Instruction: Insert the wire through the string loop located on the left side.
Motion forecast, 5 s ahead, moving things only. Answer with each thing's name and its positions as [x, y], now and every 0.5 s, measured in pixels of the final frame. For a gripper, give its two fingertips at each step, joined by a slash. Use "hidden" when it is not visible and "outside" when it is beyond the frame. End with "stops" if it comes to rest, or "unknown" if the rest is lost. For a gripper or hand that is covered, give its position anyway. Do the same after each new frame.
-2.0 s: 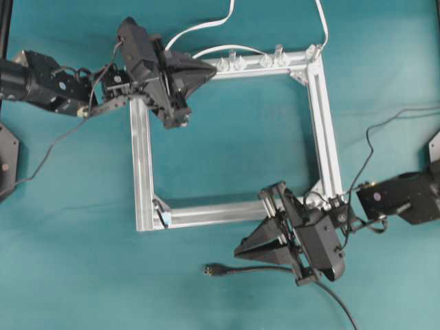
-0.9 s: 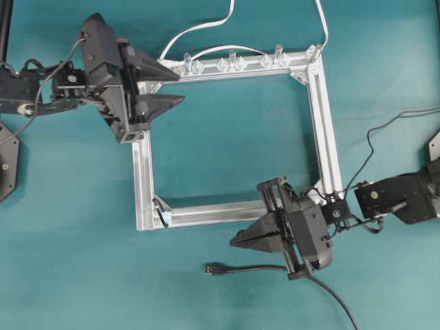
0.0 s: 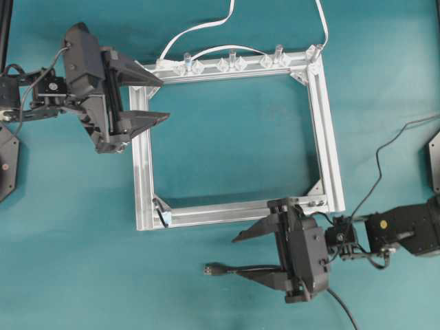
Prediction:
black USB cable: [287, 271] [287, 271] [287, 271] [286, 274] [284, 274] [288, 271] [298, 268] [298, 261] [298, 257] [300, 246] [298, 223]
robot's left gripper: [160, 77]/[170, 121] [151, 82]/[160, 128] [149, 97]/[155, 144] [149, 98]/[154, 145] [148, 98]/[154, 145] [146, 101]/[151, 147] [145, 102]/[150, 148] [144, 103]/[150, 149] [143, 104]/[148, 150] [141, 105]/[146, 151] [140, 106]/[144, 152]
robot's right gripper: [241, 280]/[235, 242] [235, 295]/[231, 257] [238, 290]/[235, 256] [241, 278]/[241, 273] [237, 270]/[237, 264] [238, 267]/[238, 262] [243, 270]/[243, 265] [240, 265]/[239, 259] [238, 259]/[238, 253] [233, 243]/[233, 237] [226, 215]/[226, 209]

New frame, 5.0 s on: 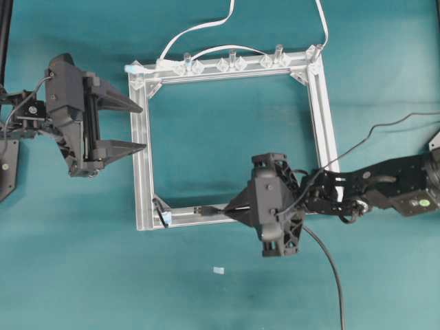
black USB cable: [298, 223] [296, 218] [296, 215] [296, 215] [296, 215] [296, 216] [297, 217] [295, 218] [280, 219] [265, 221] [253, 221]
robot's left gripper: [140, 106]/[145, 151] [139, 106]/[144, 152] [138, 107]/[143, 152] [138, 109]/[142, 154] [138, 110]/[142, 155] [138, 109]/[142, 155] [136, 112]/[140, 157] [108, 111]/[111, 158] [88, 111]/[89, 159] [75, 113]/[75, 161] [73, 116]/[72, 164]
robot's right gripper: [226, 216]/[226, 210] [224, 203]/[224, 197] [224, 203]/[224, 197] [224, 203]/[224, 197] [224, 203]/[224, 197] [227, 207]/[227, 201] [227, 207]/[227, 202] [226, 208]/[226, 202] [208, 212]/[208, 206] [191, 219]/[191, 214] [172, 216]/[172, 210]

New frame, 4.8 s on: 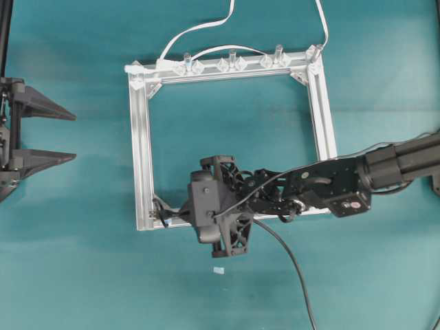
black USB cable: [256, 221] [248, 221] [242, 221] stops
robot's left gripper: [73, 113]/[73, 161] [73, 117]/[72, 165] [73, 117]/[73, 165] [73, 118]/[72, 166] [79, 151]/[71, 198] [92, 164]/[85, 210] [112, 170]/[106, 215] [128, 179]/[122, 225] [145, 187]/[140, 232] [150, 190]/[149, 233] [151, 202]/[150, 222]
robot's right gripper: [179, 217]/[179, 212] [164, 217]/[164, 211] stops

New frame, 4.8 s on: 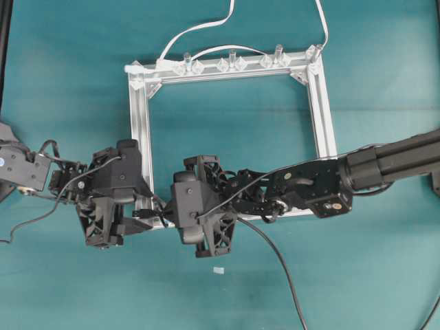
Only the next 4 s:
black USB cable: [242, 221] [243, 221] [244, 220] [244, 232] [244, 247] [243, 263] [242, 275] stops
robot's left gripper: [151, 192]/[149, 232] [150, 207]/[149, 220] [151, 207]/[150, 220] [142, 210]/[141, 223] [110, 205]/[109, 218] [89, 208]/[87, 221] [80, 206]/[78, 219] [79, 191]/[76, 234] [82, 190]/[77, 235]
robot's right gripper: [162, 217]/[162, 211] [161, 215]/[161, 209] [164, 218]/[164, 212] [168, 242]/[164, 201] [171, 243]/[167, 202] stops

